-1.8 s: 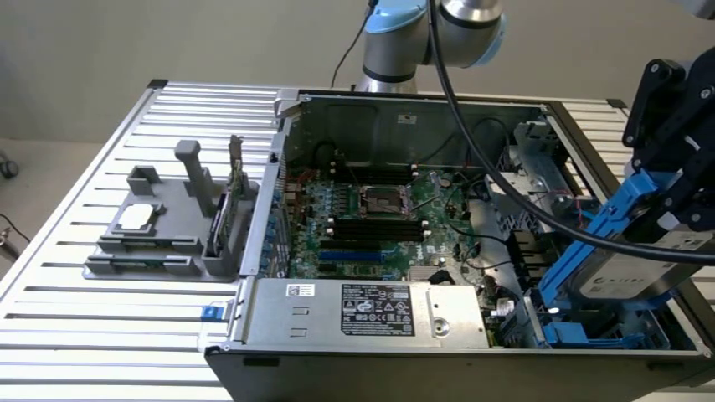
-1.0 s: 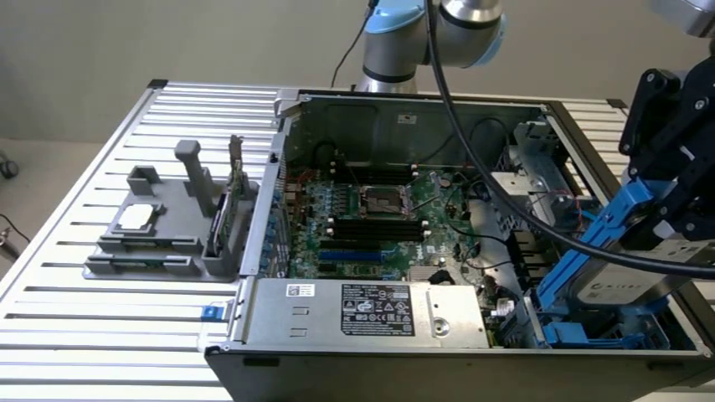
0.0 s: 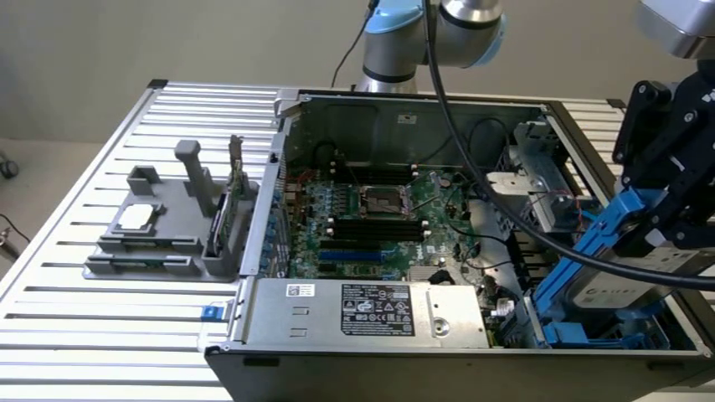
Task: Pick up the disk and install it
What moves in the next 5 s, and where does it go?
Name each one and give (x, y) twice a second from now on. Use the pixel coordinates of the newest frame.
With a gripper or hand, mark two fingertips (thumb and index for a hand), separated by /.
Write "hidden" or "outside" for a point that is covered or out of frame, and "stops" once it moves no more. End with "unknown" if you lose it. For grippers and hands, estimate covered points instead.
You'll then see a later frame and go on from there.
hard disk in blue caddy: (614, 267) (611, 271) (607, 275) (604, 280) (599, 284) (593, 291) (577, 312) stops
gripper: (604, 237)/(617, 261) (601, 241)/(613, 265) (597, 245)/(609, 268) (592, 250)/(604, 273) (587, 255)/(598, 278) (583, 259)/(594, 282) (579, 260)/(591, 287) (576, 260)/(590, 292) (575, 258)/(590, 289) (582, 258)/(597, 289) (591, 257)/(607, 288)

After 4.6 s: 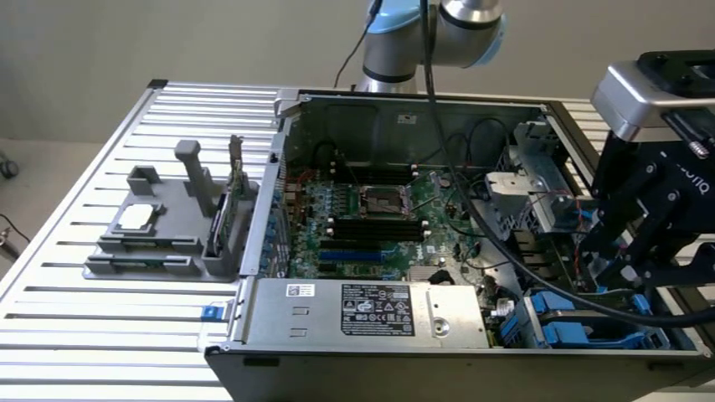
gripper: (584, 258)/(599, 289) (593, 258)/(609, 287) (605, 259)/(616, 281) (612, 259)/(622, 278) stops

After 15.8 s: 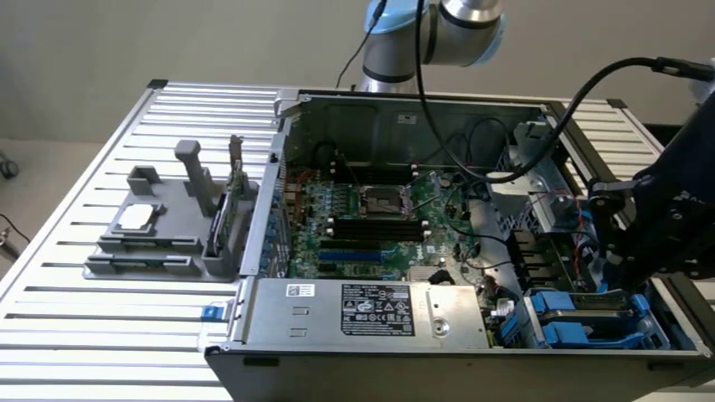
hand of person in white on the left: outside outside outside outside outside outside outside (704, 31)/(696, 37) (614, 28)/(606, 36) (555, 25)/(547, 32) (524, 23)/(517, 29)
gripper: (615, 287)/(601, 282) (615, 288)/(601, 282) (616, 288)/(603, 282) (620, 288)/(606, 281) (623, 287)/(610, 280) (626, 287)/(612, 280) (629, 287)/(615, 280) (635, 287)/(621, 280) stops

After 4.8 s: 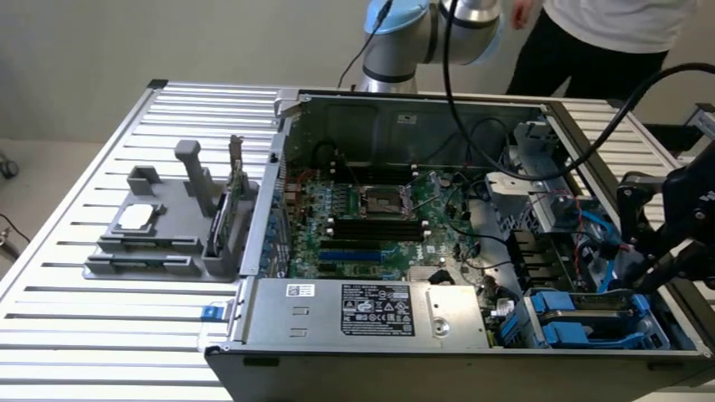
hand of person in white on the right: outside outside outside outside outside outside outside outside (593, 51)/(597, 59) (598, 56)/(602, 63) (587, 34)/(589, 41)
hand of person in black on the left: outside outside outside outside outside outside outside outside (352, 41)/(347, 49) outside (524, 71)/(518, 80)

